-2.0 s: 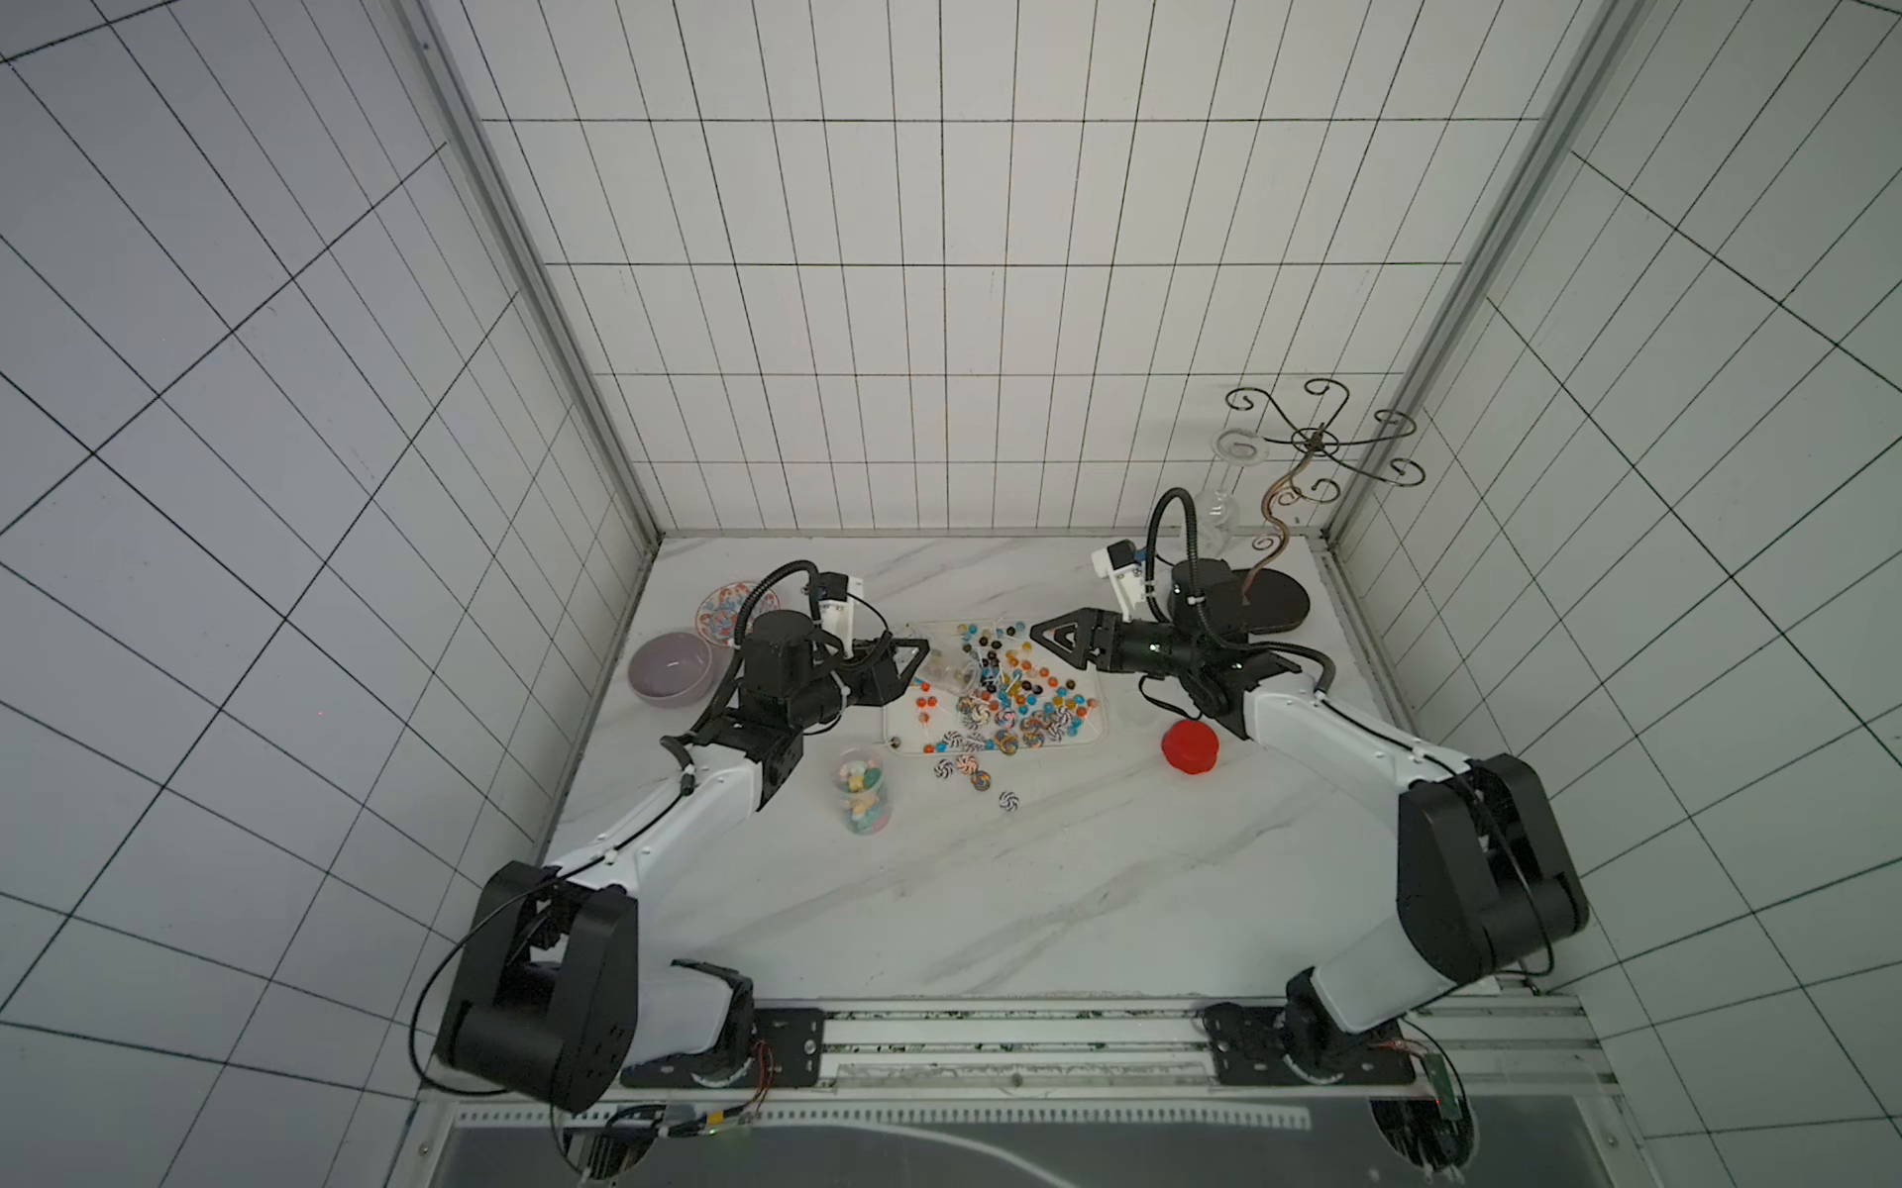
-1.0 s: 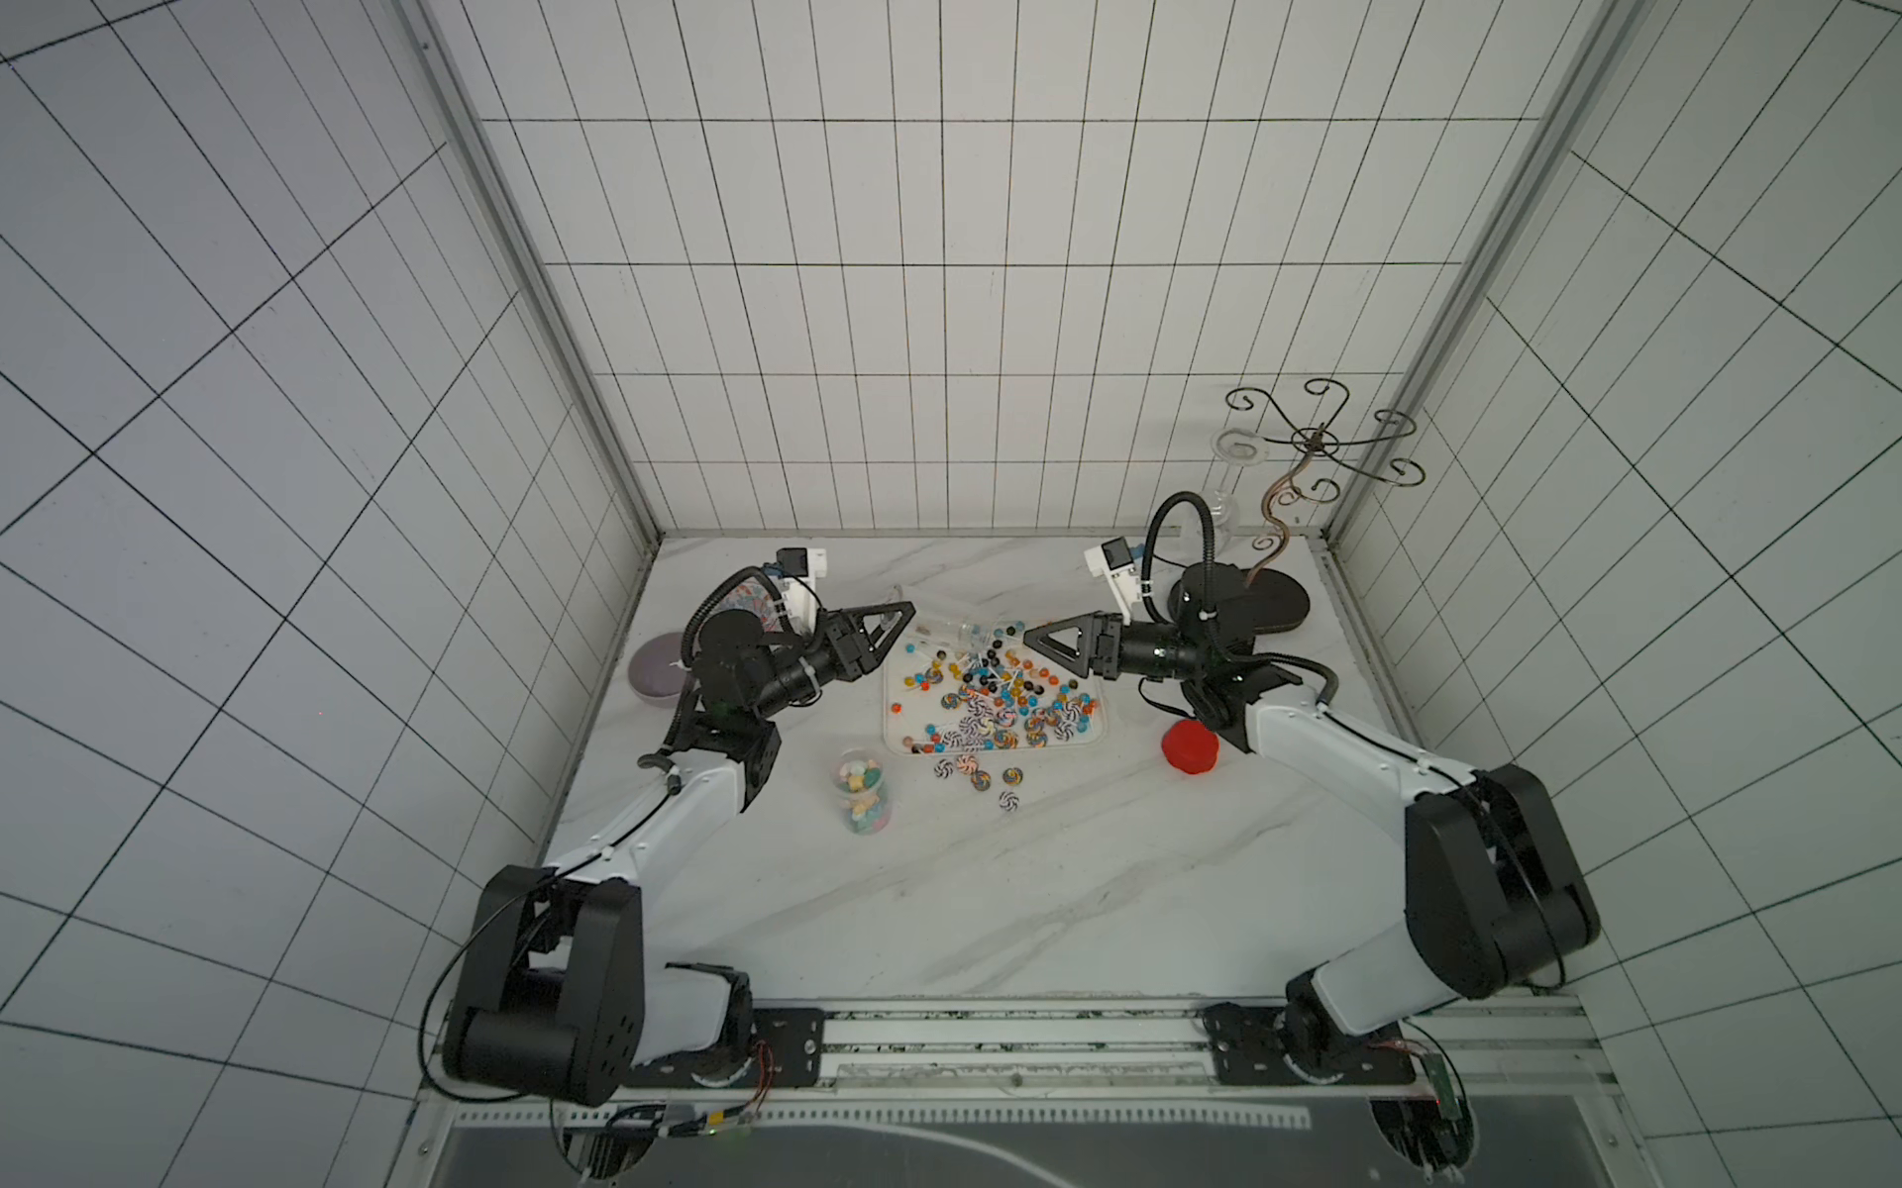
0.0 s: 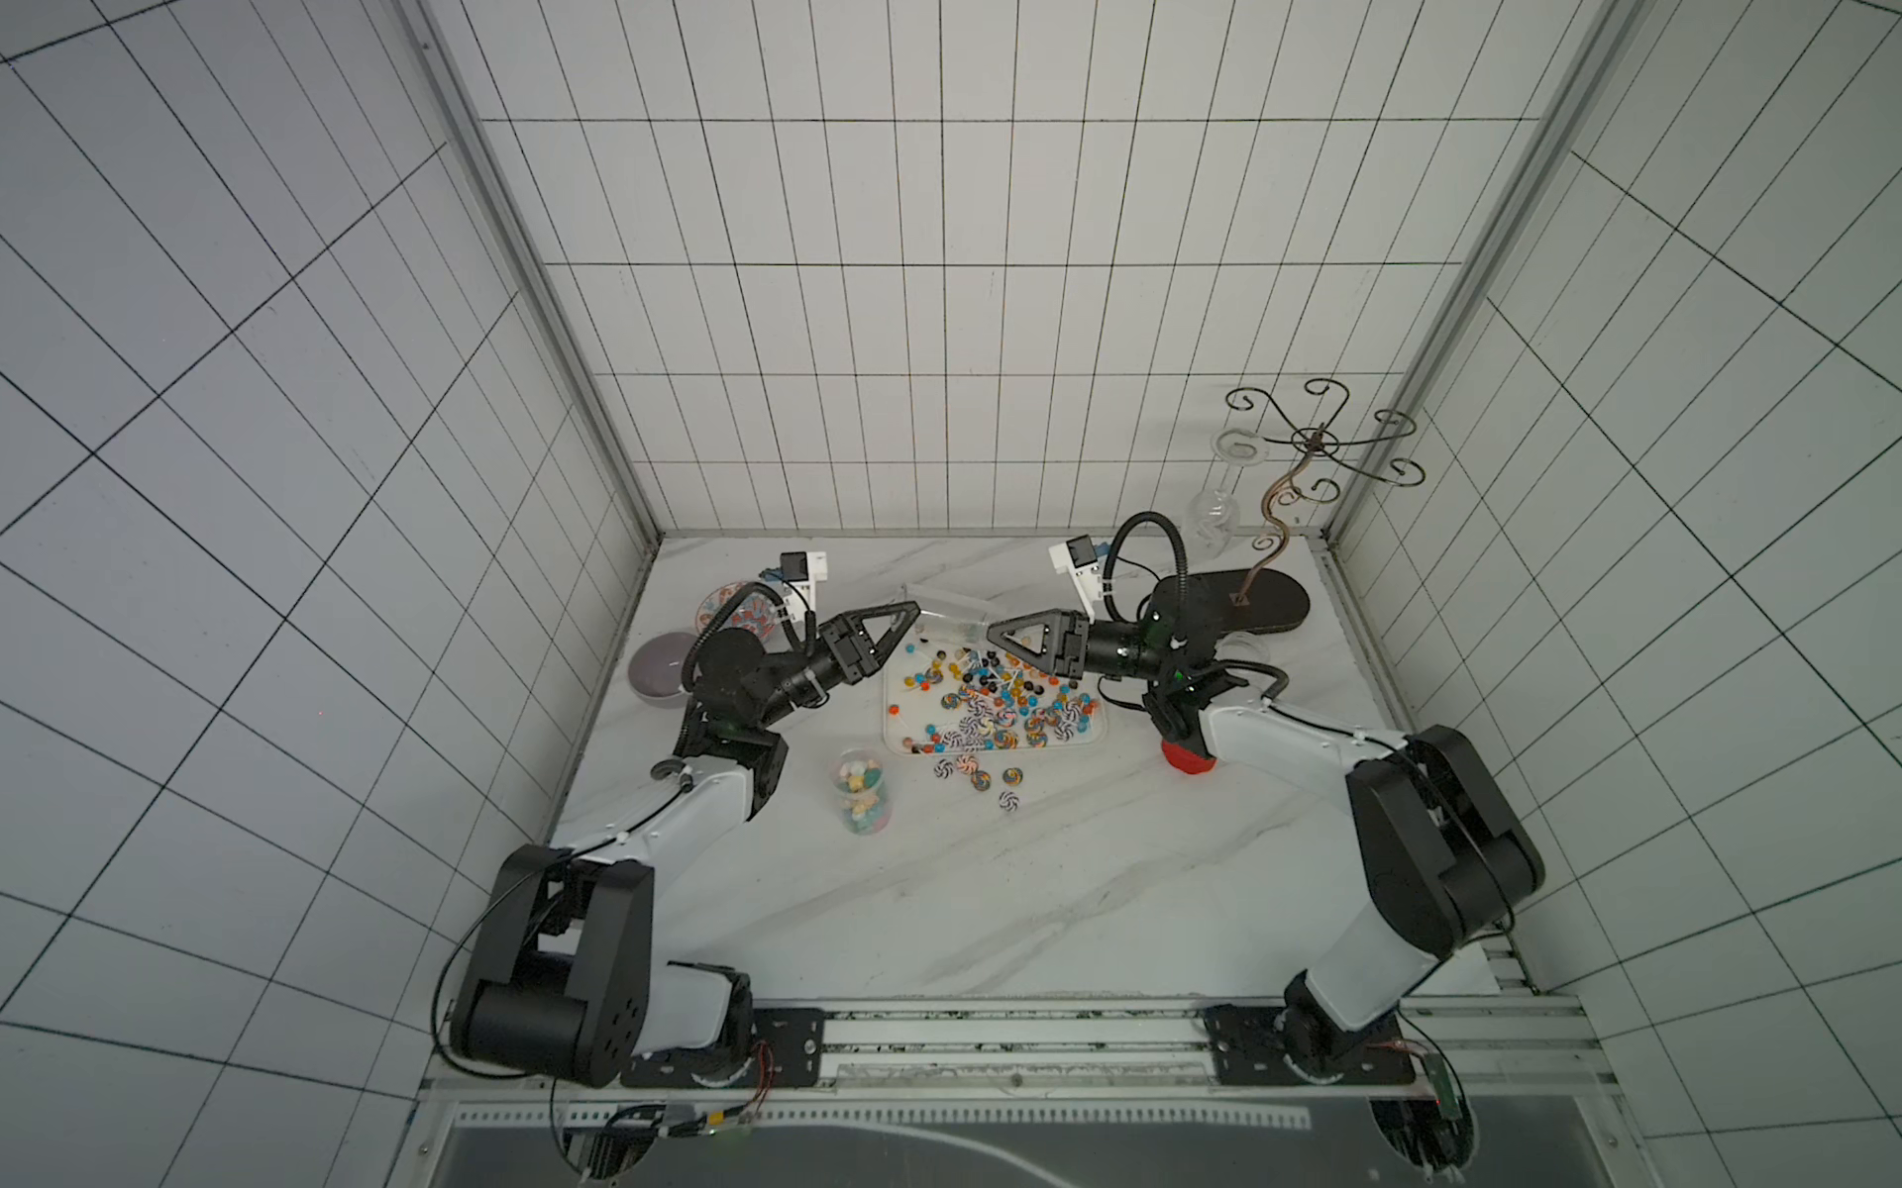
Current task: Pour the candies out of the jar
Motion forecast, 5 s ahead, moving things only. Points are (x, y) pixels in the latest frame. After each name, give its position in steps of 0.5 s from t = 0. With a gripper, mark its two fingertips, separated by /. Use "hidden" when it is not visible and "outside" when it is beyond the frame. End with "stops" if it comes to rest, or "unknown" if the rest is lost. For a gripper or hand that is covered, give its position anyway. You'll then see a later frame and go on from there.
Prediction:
clear plastic jar: (951, 633) (951, 633) (1025, 639) (1121, 652) stops
robot's left gripper: (907, 610)/(917, 608) (905, 610)/(918, 607) (870, 575)/(909, 579) (825, 598)/(886, 606) (825, 602)/(887, 613) (828, 603)/(890, 615) (828, 605)/(889, 616) (825, 606)/(885, 615) (779, 614)/(837, 601) (751, 614)/(807, 592) (745, 615)/(800, 590)
robot's right gripper: (987, 632)/(989, 630) (990, 628)/(990, 627) (1051, 631)/(1053, 631) (1117, 626)/(1121, 626) (1122, 633)/(1125, 632) (1123, 648)/(1126, 647) (1116, 655)/(1131, 651) (1099, 624)/(1138, 613) (969, 681)/(1020, 645) (876, 798)/(919, 748) (842, 780)/(886, 728)

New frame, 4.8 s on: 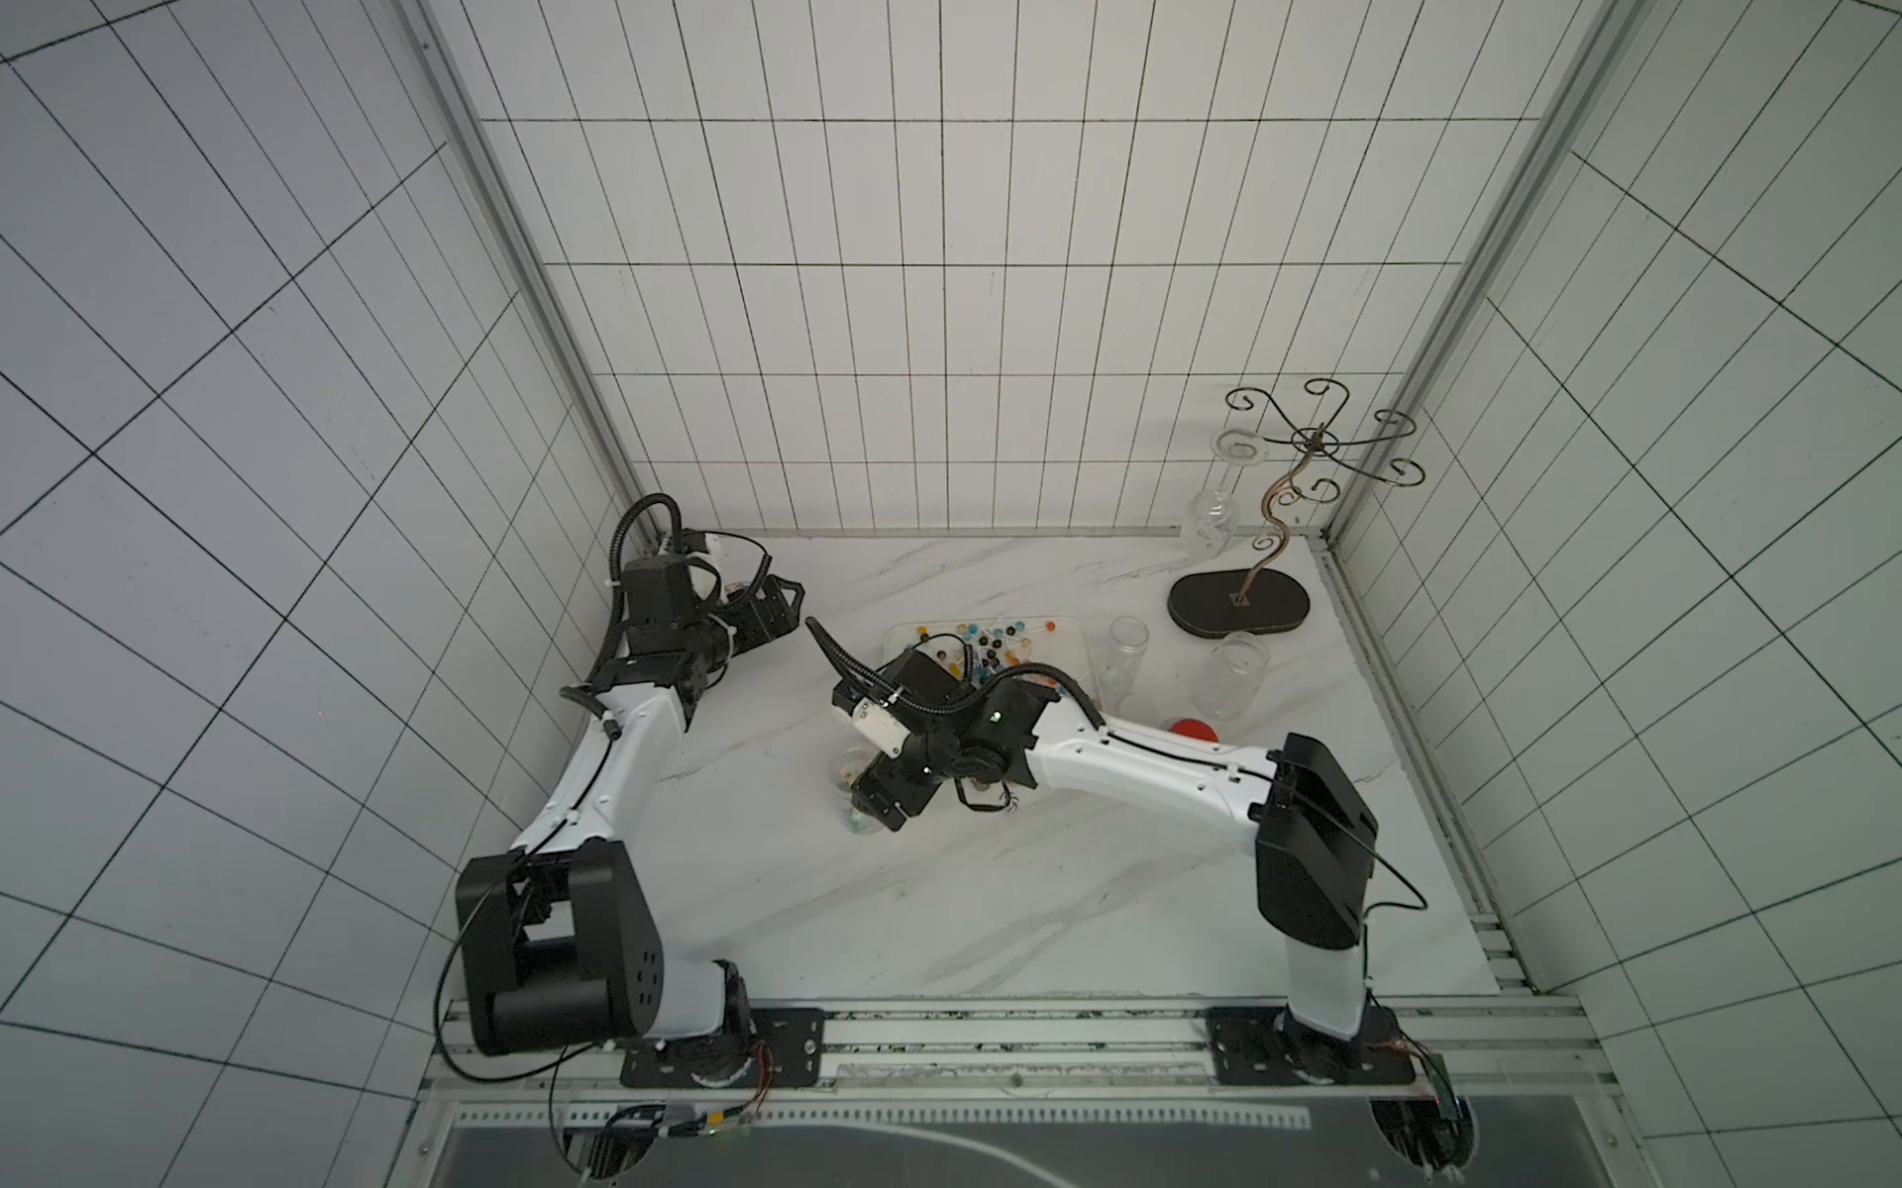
clear jar with pastel candies: (862, 793) (862, 793) (862, 793) (862, 793) (862, 793) (881, 762) (912, 692) (969, 656) stops
robot's left gripper: (745, 615)/(800, 590) (737, 616)/(791, 589) (733, 616)/(786, 587) (733, 612)/(785, 584) (733, 613)/(785, 584) (740, 609)/(790, 582) (768, 595)/(810, 579) (898, 602)/(924, 640) (950, 638)/(960, 694) (954, 651)/(964, 705) (958, 660)/(966, 698)
robot's right gripper: (858, 802)/(900, 750) (835, 783)/(879, 731) (833, 788)/(874, 738) (837, 793)/(877, 743) (841, 789)/(875, 746) (864, 756)/(896, 720) (909, 663)/(943, 635) (990, 627)/(1018, 607) (998, 631)/(1020, 613) (986, 639)/(1004, 626) (982, 633)/(1000, 621)

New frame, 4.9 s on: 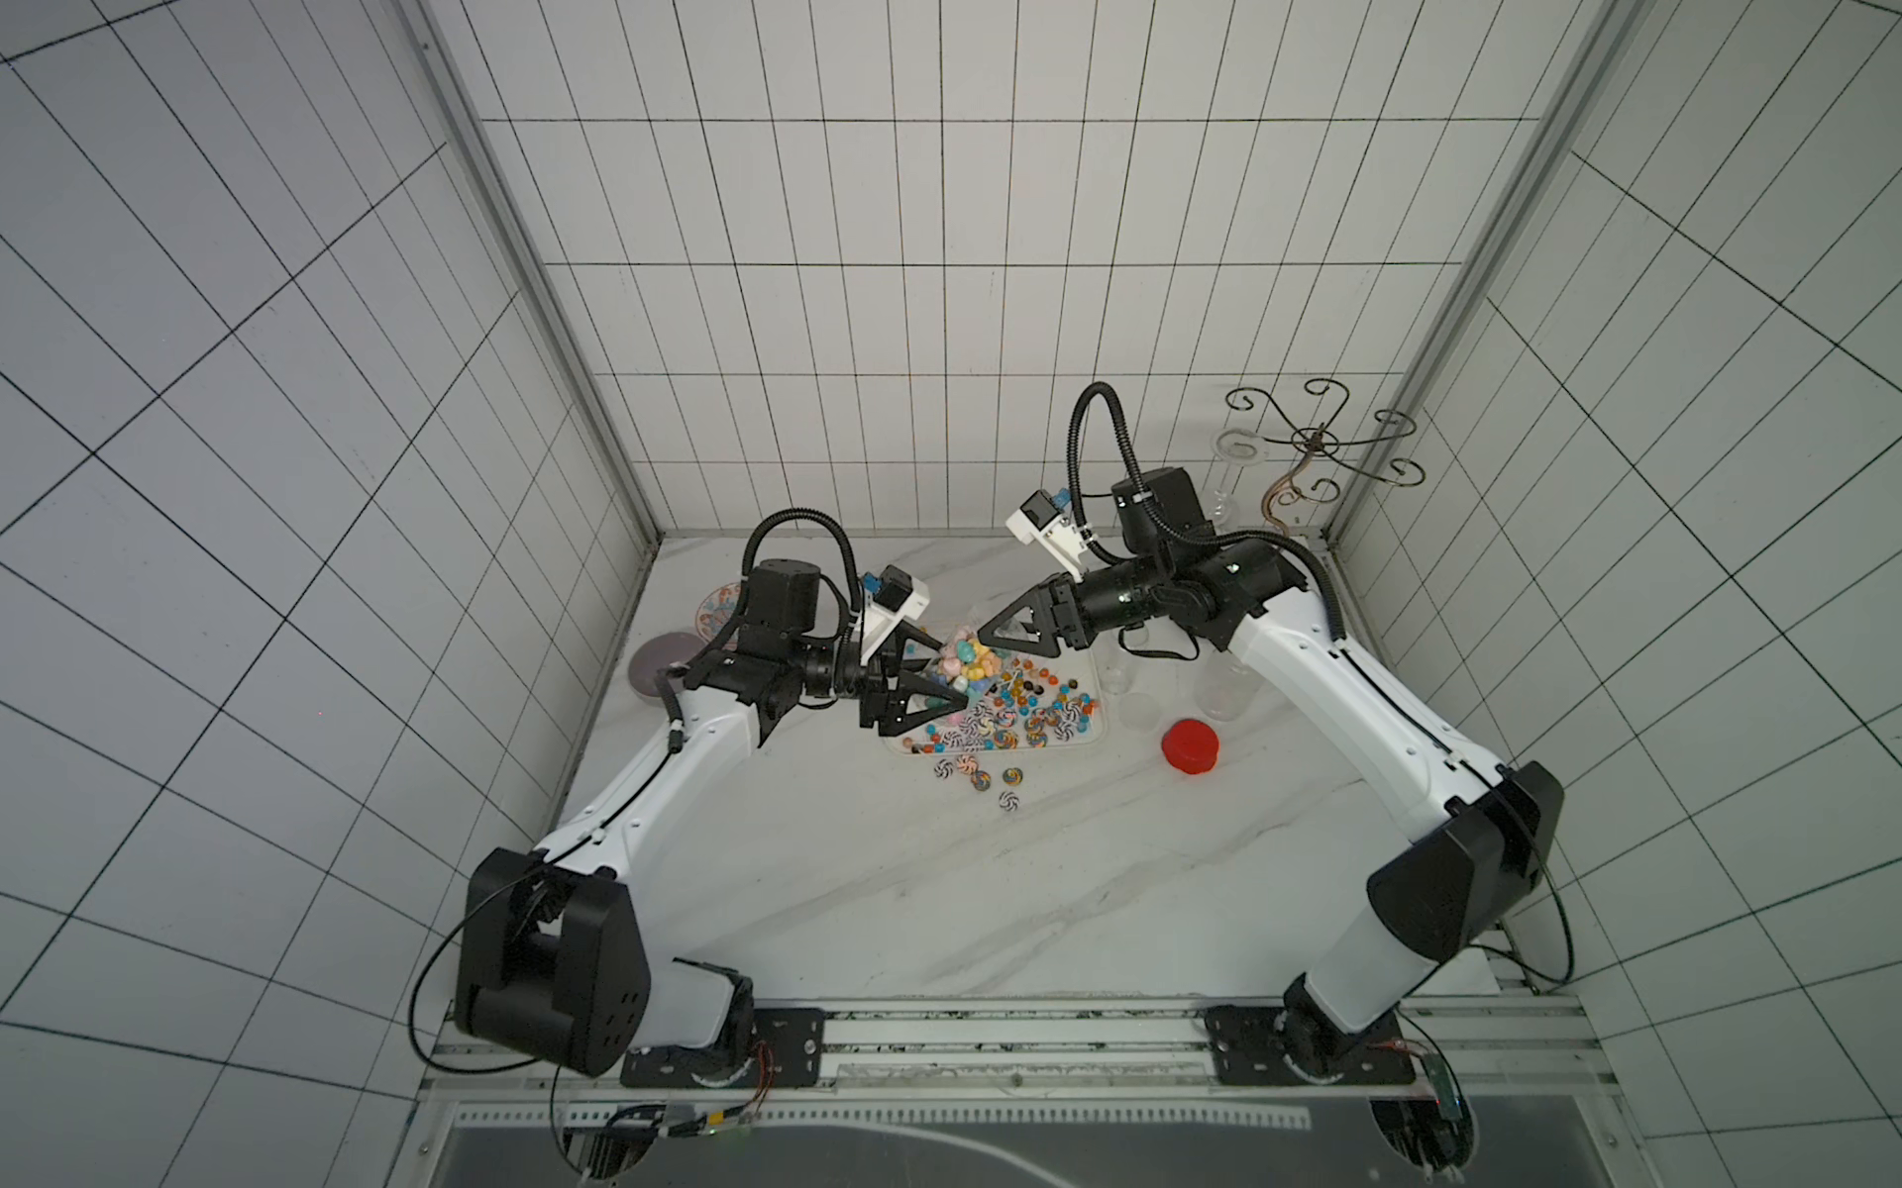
robot's right gripper: (983, 633)/(1000, 621) (982, 632)/(999, 620) (981, 627)/(1006, 612) (1042, 589)/(1067, 592) (1045, 627)/(1064, 644) (995, 664)/(1019, 683) (991, 664)/(1011, 678) (991, 662)/(1009, 672) stops

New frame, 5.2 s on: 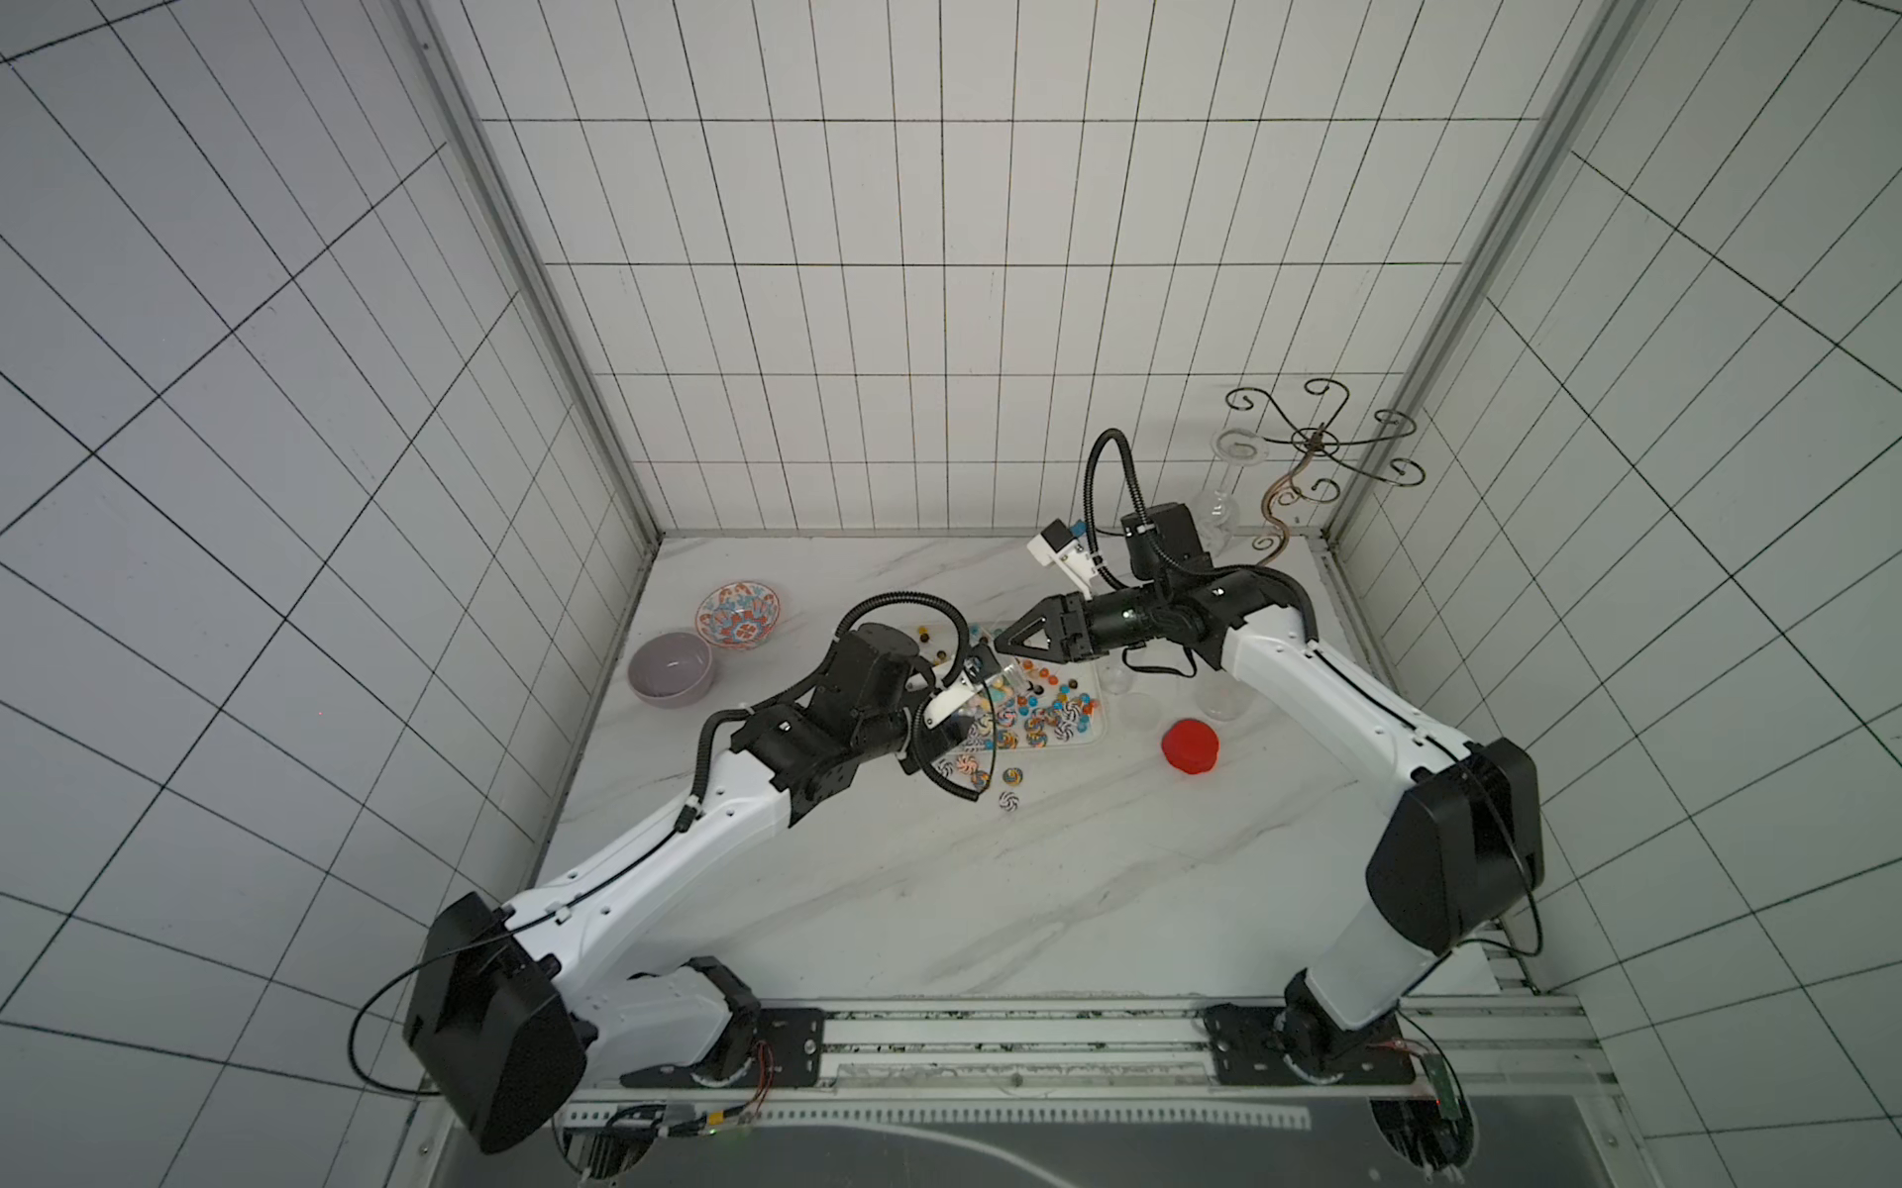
robot's right gripper: (996, 644)/(1011, 646) (1013, 624)/(1032, 629) (1003, 638)/(1021, 643) (1000, 646)/(1018, 651) (1002, 647)/(1016, 651) (1003, 650)/(1013, 648) (1023, 669)/(1023, 646) (1033, 685)/(1029, 654) (1031, 675)/(1036, 655) (1018, 612)/(1040, 624) (1003, 631)/(1027, 646)

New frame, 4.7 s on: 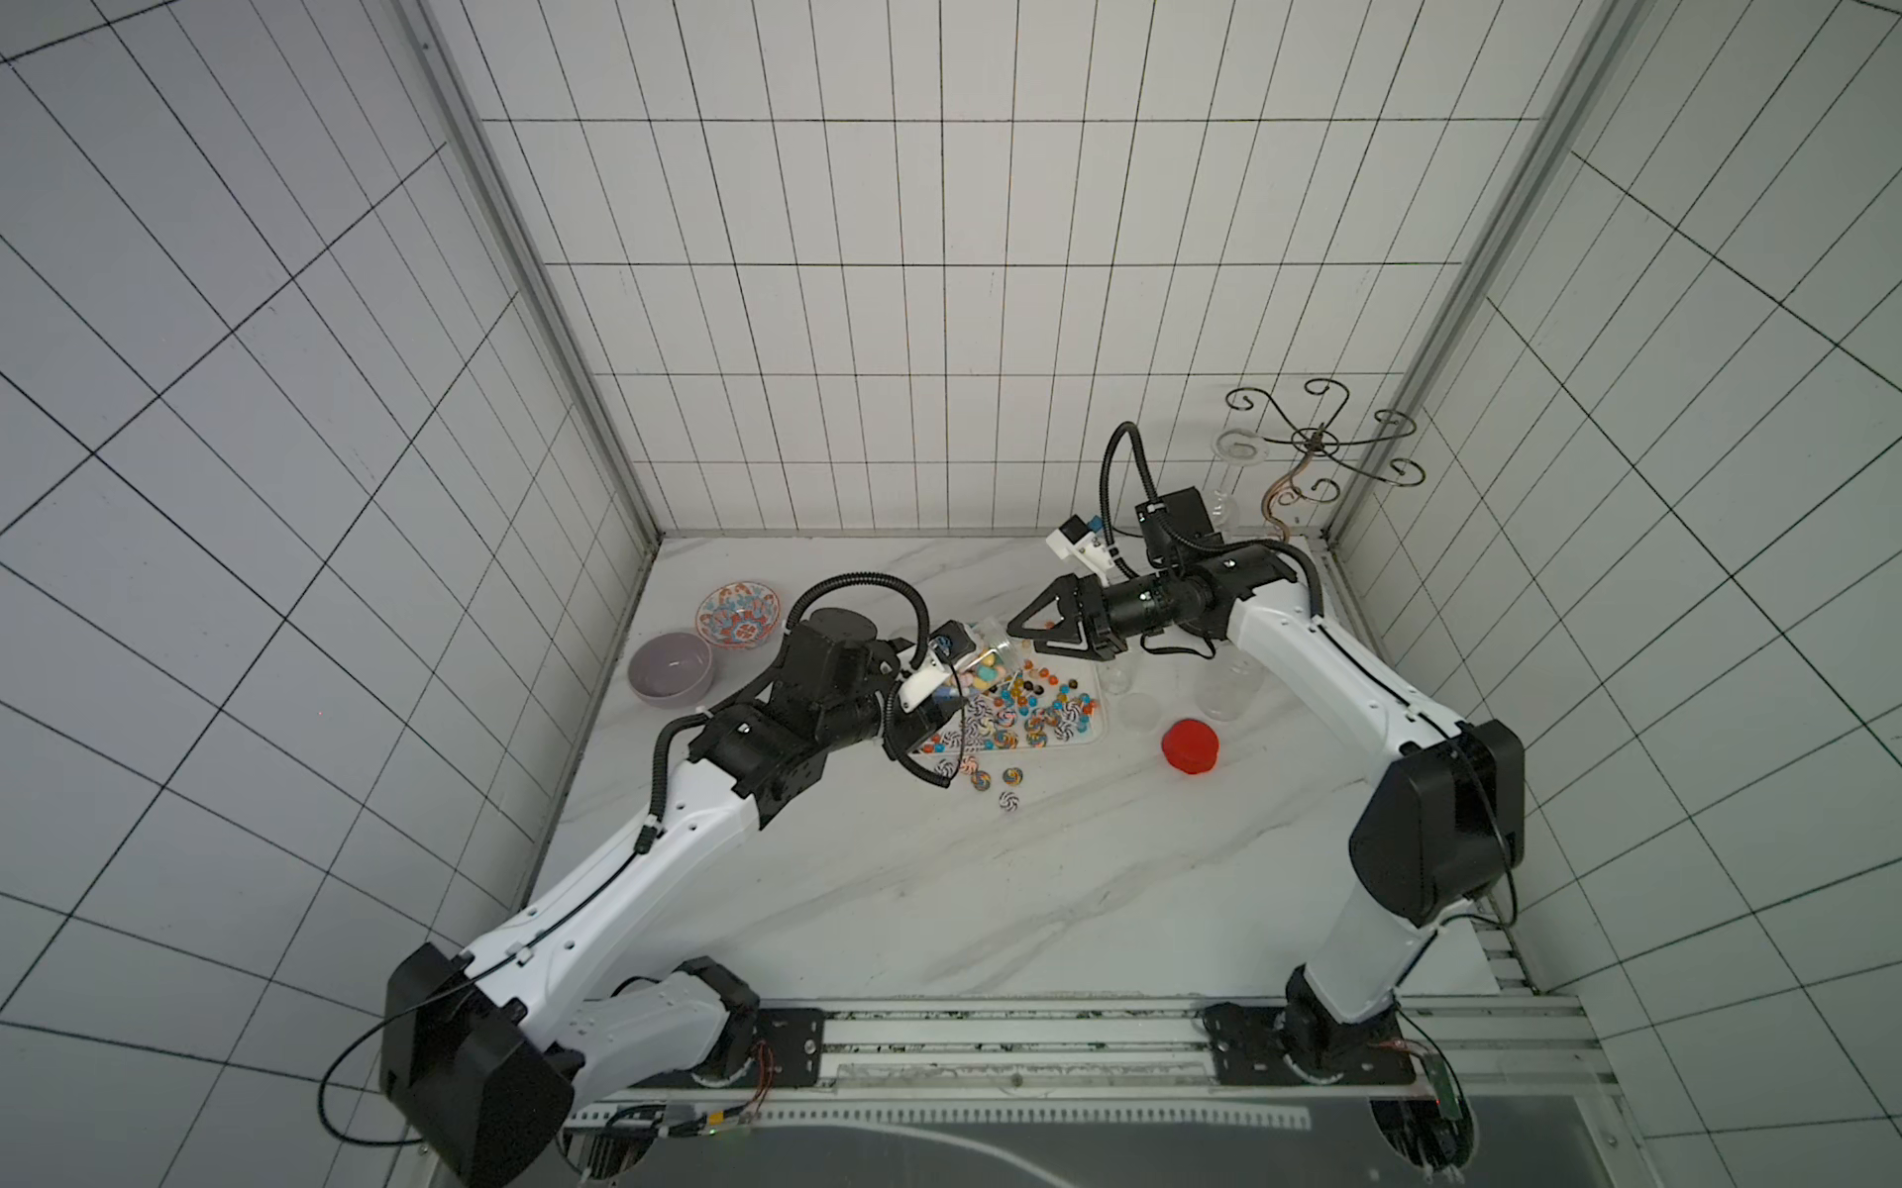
robot's right gripper: (1009, 629)/(1034, 646) (999, 631)/(1021, 645) (995, 637)/(1011, 646) (999, 633)/(1014, 639) (1017, 650)/(1022, 632) (1030, 672)/(1025, 640) (1040, 655)/(1036, 627) (1061, 649)/(1079, 632) (1093, 760)/(1127, 754) (1103, 803)/(1136, 797) (1106, 805)/(1139, 800)

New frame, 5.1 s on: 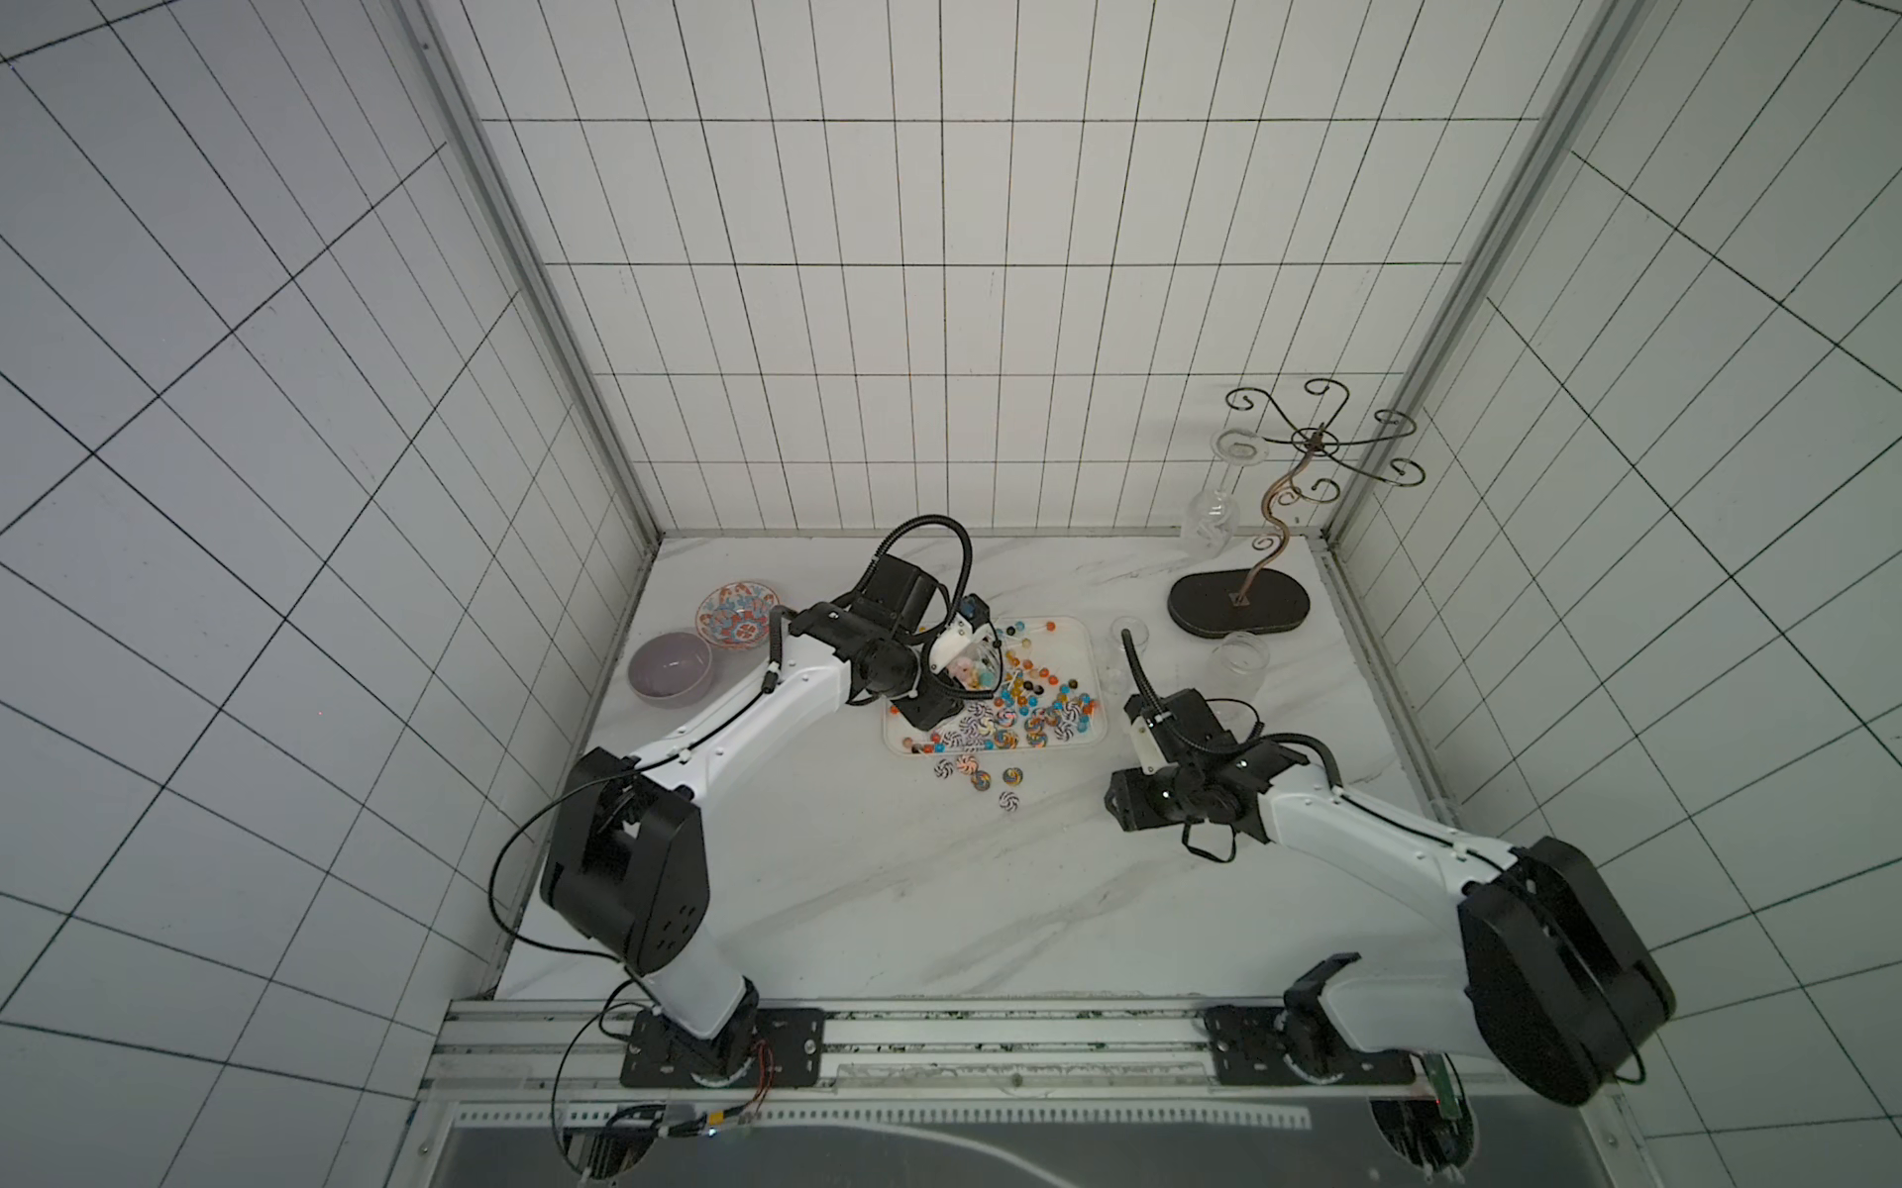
robot's left gripper: (933, 681)/(958, 709) (919, 679)/(946, 706) (929, 689)/(952, 721) (922, 680)/(945, 714) (910, 683)/(932, 718) (890, 624)/(925, 651) (938, 647)/(970, 677) (970, 659)/(996, 694) (977, 668)/(1001, 703) (981, 673)/(1004, 709) (963, 650)/(1009, 712)
robot's right gripper: (1105, 805)/(1140, 799) (1107, 790)/(1150, 785) (1115, 781)/(1163, 778) (1122, 776)/(1170, 773) (1121, 776)/(1170, 772) (1121, 747)/(1173, 743) (1104, 663)/(1144, 655) (1064, 597)/(1082, 582) (1027, 648)/(1040, 633) (1023, 653)/(1025, 651) (1029, 649)/(1030, 648)

